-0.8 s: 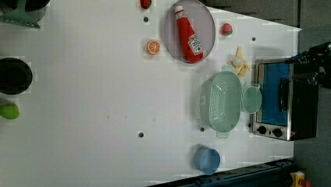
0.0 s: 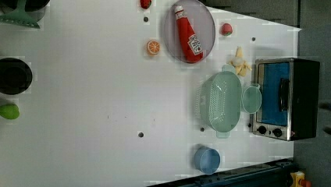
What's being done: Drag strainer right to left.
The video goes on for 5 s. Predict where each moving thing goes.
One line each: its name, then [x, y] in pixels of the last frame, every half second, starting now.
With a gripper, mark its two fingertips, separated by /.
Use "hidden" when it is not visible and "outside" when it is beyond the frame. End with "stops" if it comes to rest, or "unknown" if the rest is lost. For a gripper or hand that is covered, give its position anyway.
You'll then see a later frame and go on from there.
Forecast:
green oval strainer: [221, 101] [221, 101] [221, 101] [220, 100] [215, 98] [206, 97] [196, 97] [186, 97] [174, 96] [160, 96] [147, 95]
black robot gripper: [319, 105]/[324, 132] [253, 104]/[261, 127] [218, 92]/[222, 113] [210, 87]/[210, 110] [206, 88]/[206, 111] [194, 87]/[194, 112] [183, 87]/[183, 112] [172, 87]/[173, 113] [158, 87]/[159, 113] [141, 86]/[143, 112] [124, 85]/[126, 111]

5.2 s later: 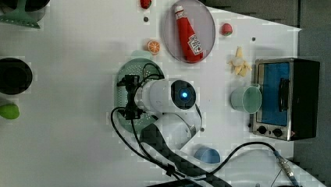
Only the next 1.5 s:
green oval strainer: [140, 92] [136, 94] [129, 95] [129, 95]
black robot gripper: [117, 85]/[118, 111] [113, 84]/[115, 111] [110, 84]/[112, 112] [118, 97]/[125, 123]

